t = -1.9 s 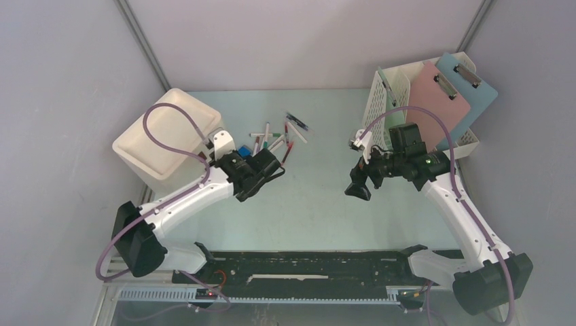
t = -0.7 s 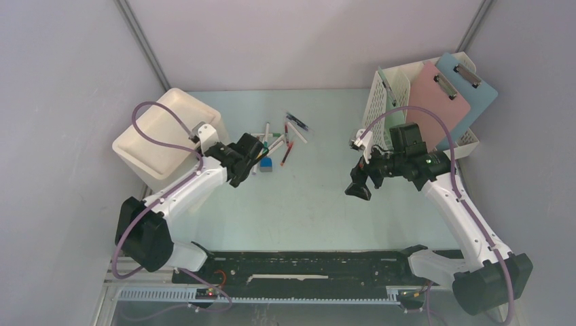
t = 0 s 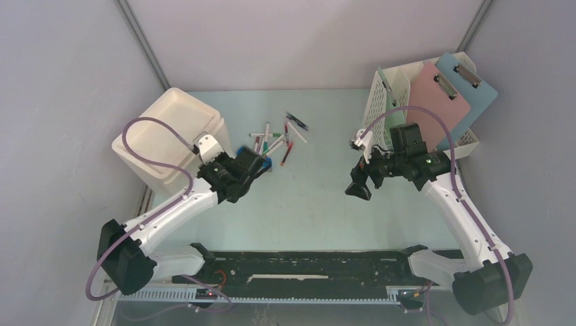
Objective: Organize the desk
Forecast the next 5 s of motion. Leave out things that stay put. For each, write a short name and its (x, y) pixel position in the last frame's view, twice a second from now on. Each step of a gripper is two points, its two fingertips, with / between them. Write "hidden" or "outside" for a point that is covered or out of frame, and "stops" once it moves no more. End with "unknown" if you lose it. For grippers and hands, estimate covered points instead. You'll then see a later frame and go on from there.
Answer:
robot's left gripper: (213, 161)/(213, 161) (219, 166)/(223, 163) (201, 165)/(211, 158) (202, 159)/(205, 156) (204, 159)/(204, 159) (217, 160)/(217, 160) (213, 162)/(216, 160) (198, 164)/(208, 157) (201, 157)/(207, 152) stops

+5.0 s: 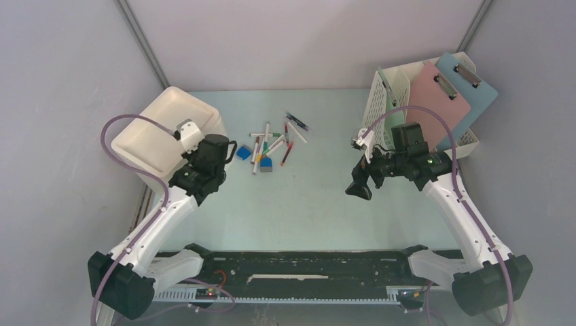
cream drawer: (185, 149) (195, 152) (205, 155) (210, 157) stops
robot's left gripper: (204, 154)/(204, 154) (219, 156)/(219, 156) (230, 159)/(230, 159) (240, 160)/(256, 158) (263, 158)/(282, 161) (272, 159)/(293, 163) (273, 156)/(292, 160) (265, 158)/(282, 161) (261, 163)/(278, 165) stops

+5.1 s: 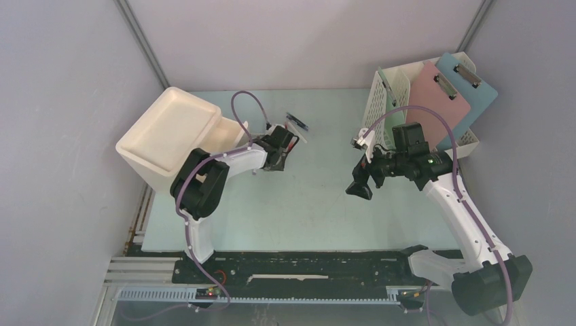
robot's left gripper: (263, 165)/(276, 166) (266, 167)/(276, 168) (275, 158)/(285, 160) (254, 142)/(266, 144) (221, 137)/(234, 137) (211, 140)/(224, 139) (210, 142)/(226, 141) (208, 143)/(238, 142) (208, 148)/(237, 153) stops
robot's right gripper: (346, 190)/(355, 169) (347, 190)/(355, 169) (347, 190)/(355, 169) (346, 191)/(355, 169) (346, 191)/(354, 169) (346, 191)/(355, 169) (346, 191)/(354, 170) (346, 192)/(352, 171) (337, 188)/(341, 165) (309, 156)/(314, 136) (296, 144)/(302, 128)

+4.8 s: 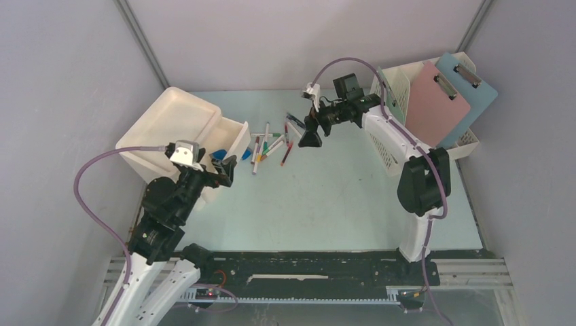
blue and grey eraser: (244, 152) (244, 152) (244, 152) (244, 152) (244, 152) (244, 153) (244, 161) (245, 172) (249, 188) stops
robot's right gripper: (299, 145)/(304, 128) (284, 139)/(291, 125) (263, 137)/(265, 136) (248, 138)/(248, 138) (238, 136)/(238, 136) (242, 143)/(242, 143) (241, 155)/(243, 155) (244, 165)/(248, 165) (250, 181)/(253, 180) (256, 192)/(262, 191) (252, 190)/(262, 183)

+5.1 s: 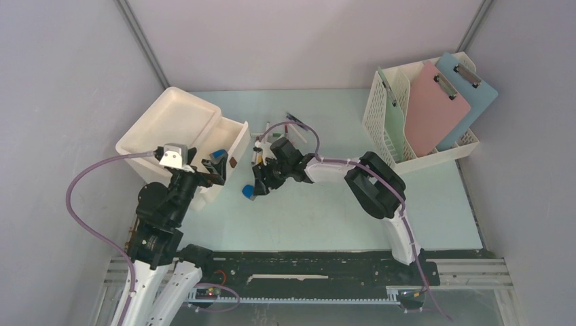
blue and grey eraser: (250, 192) hidden hidden (249, 195) (261, 184) (263, 152) (239, 140) (228, 135) (225, 139) stops
robot's right gripper: (254, 194)/(264, 187) (246, 199)/(259, 185) (246, 203)/(258, 185) (251, 197)/(254, 192) (260, 194)/(263, 186) (267, 160)/(269, 150) (239, 144)/(241, 134) (230, 141)/(232, 131) (227, 145)/(233, 128) (245, 149)/(251, 129) (304, 180)/(310, 157)

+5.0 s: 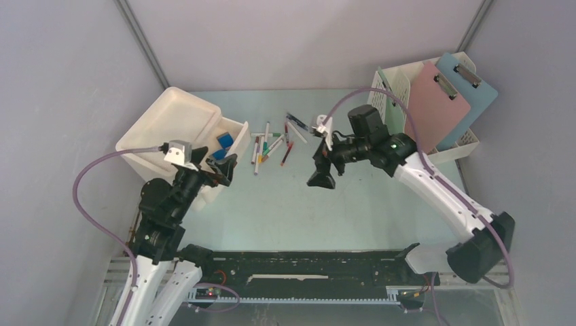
cream drawer: (210, 157) (210, 157) (210, 157) (210, 157) (203, 155) (195, 151) (188, 151) (184, 152) stops
blue and grey eraser: (218, 157) (218, 157) (218, 157) (218, 157) (211, 155) (201, 151) hidden hidden hidden hidden hidden
blue and grey eraser: (225, 140) (225, 140) (225, 140) (225, 140) (218, 138) (209, 135) hidden hidden hidden hidden hidden
robot's left gripper: (209, 146)/(235, 153) (238, 155)/(258, 161) (254, 162)/(268, 163) (249, 160)/(249, 160) (233, 157)/(247, 158) (217, 152)/(234, 150) (200, 152)/(225, 145) (198, 150)/(224, 142) (204, 162)/(229, 154) (205, 175)/(223, 164) (199, 174)/(214, 163)
robot's right gripper: (308, 182)/(313, 158) (338, 189)/(343, 166) stops

